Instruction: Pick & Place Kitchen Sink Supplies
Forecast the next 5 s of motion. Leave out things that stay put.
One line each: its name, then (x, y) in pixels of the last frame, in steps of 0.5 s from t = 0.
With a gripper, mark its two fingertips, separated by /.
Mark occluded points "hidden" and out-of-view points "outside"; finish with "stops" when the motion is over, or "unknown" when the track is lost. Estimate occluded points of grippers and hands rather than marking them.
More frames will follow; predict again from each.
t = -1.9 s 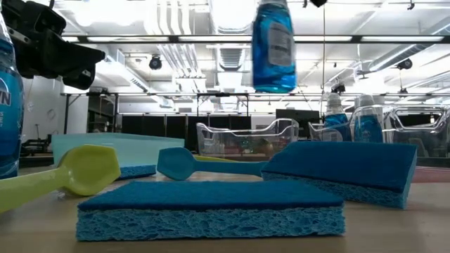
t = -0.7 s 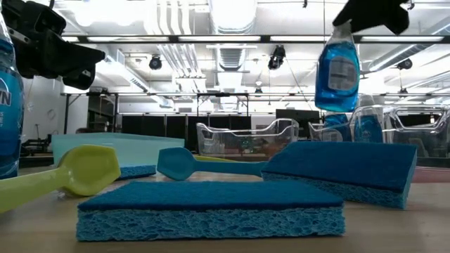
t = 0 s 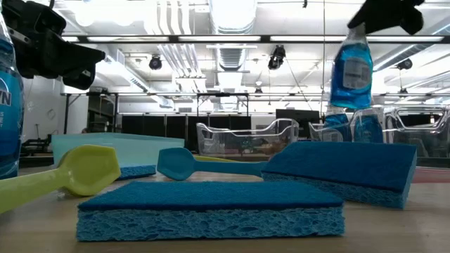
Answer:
blue dish soap bottle: (352, 68) (377, 89) (380, 100) (388, 117) (390, 123) (391, 127) stops
robot's right gripper: (350, 28)/(354, 34) (366, 51)/(373, 55) (367, 61)/(375, 63) (374, 80)/(383, 82) (375, 83)/(384, 84) (376, 92)/(385, 93) (374, 91)/(387, 93) (367, 82)/(384, 85) (357, 61)/(373, 66) (331, 32)/(344, 42) (309, 10)/(318, 24)

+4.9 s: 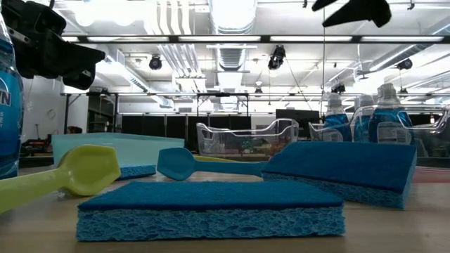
blue sponge: (342, 173) (342, 173) (342, 173) (342, 173) (342, 173) (342, 173) (342, 173) (342, 173) (341, 174) (333, 167) (314, 149)
robot's right gripper: (312, 11)/(322, 24) (289, 10)/(297, 27) (278, 29)/(286, 46) (266, 34)/(275, 57) (282, 65)/(292, 83) (312, 77)/(322, 97) (328, 124)/(338, 137) (331, 142)/(342, 152) (332, 146)/(338, 152) (334, 147)/(334, 147) (307, 102)/(307, 102)

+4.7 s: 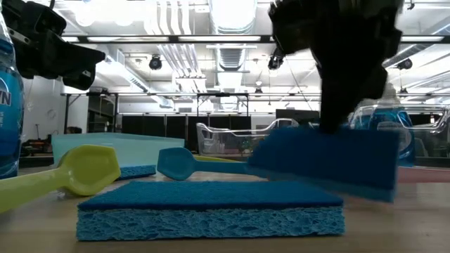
blue sponge: (327, 162) (306, 140) (284, 118) (263, 96) (255, 95) (247, 94) (250, 100) (252, 109) (253, 120) (253, 131) (256, 140)
robot's right gripper: (320, 130)/(320, 130) (295, 87)/(295, 87) (277, 77)/(277, 77) (267, 79)/(267, 79) (251, 73)/(251, 73) (251, 82)/(251, 82) (254, 90)/(254, 90) (255, 94)/(255, 94) (256, 104)/(256, 104) (257, 118)/(257, 118) (260, 132)/(260, 132)

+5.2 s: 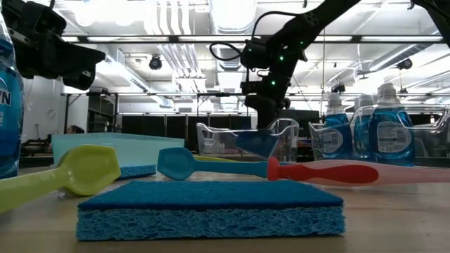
blue sponge: (257, 144) (254, 145) (253, 150) (252, 160) stops
robot's right gripper: (259, 133)/(259, 133) (259, 137)/(259, 137) (254, 135)/(256, 134) (252, 132)/(254, 131) (237, 111)/(239, 111) (219, 88)/(220, 88) (216, 45)/(215, 54) (223, 35)/(218, 55) (216, 95)/(210, 116) (222, 154)/(216, 166) (223, 191)/(218, 199)

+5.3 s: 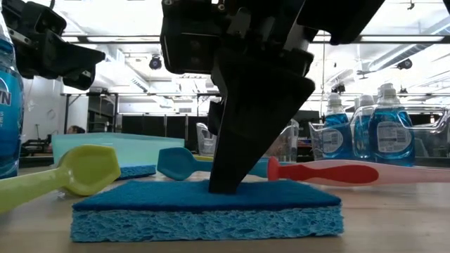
blue sponge: (207, 211) (206, 203) (185, 179) (184, 179) (183, 179) (206, 125) (230, 56) (232, 17) (239, 28) (252, 64) (255, 106)
robot's right gripper: (220, 192)/(218, 196) (212, 172)/(212, 172) (196, 157)/(196, 157) (195, 156)/(195, 156) (195, 155)/(195, 155) (203, 125)/(203, 125) (235, 43)/(235, 43) (239, 4)/(239, 5) (245, 23)/(245, 23) (261, 54)/(261, 54) (255, 100)/(255, 100)

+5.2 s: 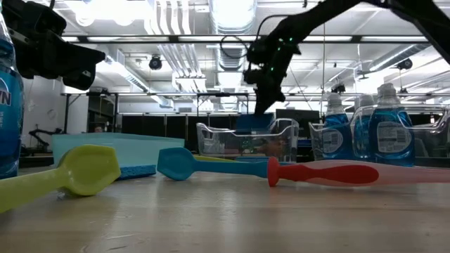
blue sponge: (255, 124) (255, 138) (255, 141) (255, 142) (255, 143) (255, 143) (257, 148) (257, 149) (258, 154) stops
robot's right gripper: (256, 117)/(256, 117) (256, 133)/(256, 133) (255, 134)/(255, 134) (255, 136)/(255, 136) (256, 137)/(256, 137) (257, 138)/(257, 138) (257, 138)/(259, 138) (255, 137)/(258, 138) (247, 119)/(250, 121) (218, 95)/(220, 97) (182, 75)/(181, 77)

